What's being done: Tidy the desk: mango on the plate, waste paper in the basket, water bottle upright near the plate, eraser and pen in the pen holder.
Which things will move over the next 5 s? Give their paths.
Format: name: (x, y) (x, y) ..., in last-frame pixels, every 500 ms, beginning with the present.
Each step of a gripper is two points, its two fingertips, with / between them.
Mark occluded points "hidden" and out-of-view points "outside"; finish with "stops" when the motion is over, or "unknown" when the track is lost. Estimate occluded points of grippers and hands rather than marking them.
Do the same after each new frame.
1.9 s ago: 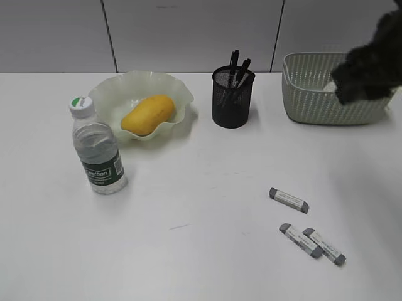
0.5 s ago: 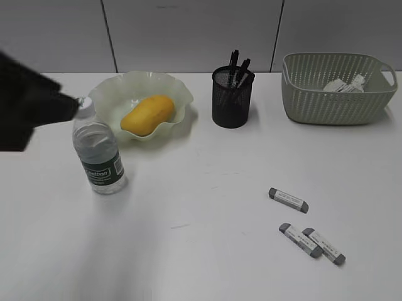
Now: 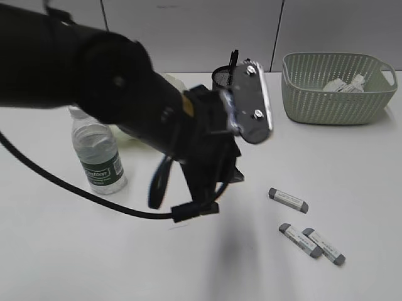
grey and white eraser: (301, 240) (301, 240) (301, 240) (301, 240) (301, 240) (277, 165) (248, 75) hidden hidden hidden hidden
grey and white eraser: (324, 246) (324, 246) (324, 246) (324, 246) (324, 246) (324, 241) (325, 235) stops
robot's left gripper: (230, 153)/(232, 173) (296, 210)/(295, 222) (290, 214)/(291, 222) (299, 221)/(298, 245) (297, 225)/(296, 249) (295, 236)/(295, 242) (263, 84)/(265, 88) (243, 47)/(246, 50) (235, 48)/(247, 60) (258, 40)/(266, 48) (76, 79)/(87, 87)

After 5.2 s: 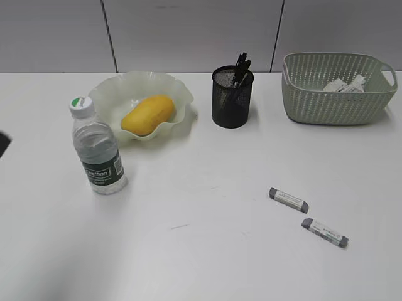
grey and white eraser: (325, 233) (325, 233) (325, 233) (325, 233) (324, 233) (299, 103) (245, 45) (227, 73) hidden hidden hidden
robot's right gripper: outside outside outside (332, 221)/(348, 206) (321, 246)/(333, 232) (297, 123)/(305, 117) (239, 53)/(247, 50) (222, 64)/(245, 55) (299, 122)/(319, 113) outside outside

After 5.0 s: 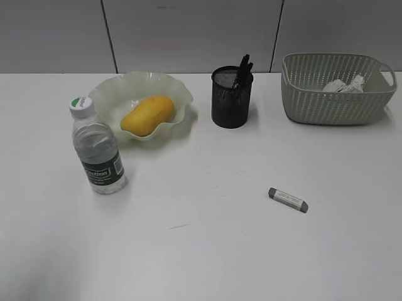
grey and white eraser: (289, 200) (289, 200) (289, 200) (289, 200) (269, 149) (249, 95) (231, 56) hidden hidden hidden hidden
robot's left gripper: outside (126, 102)/(135, 116) (238, 163)/(241, 183) (282, 172)/(285, 193) (279, 193)/(281, 205) (266, 71)/(271, 77) (226, 56)/(232, 60) (223, 53)/(240, 66) (186, 18)/(201, 26) outside outside

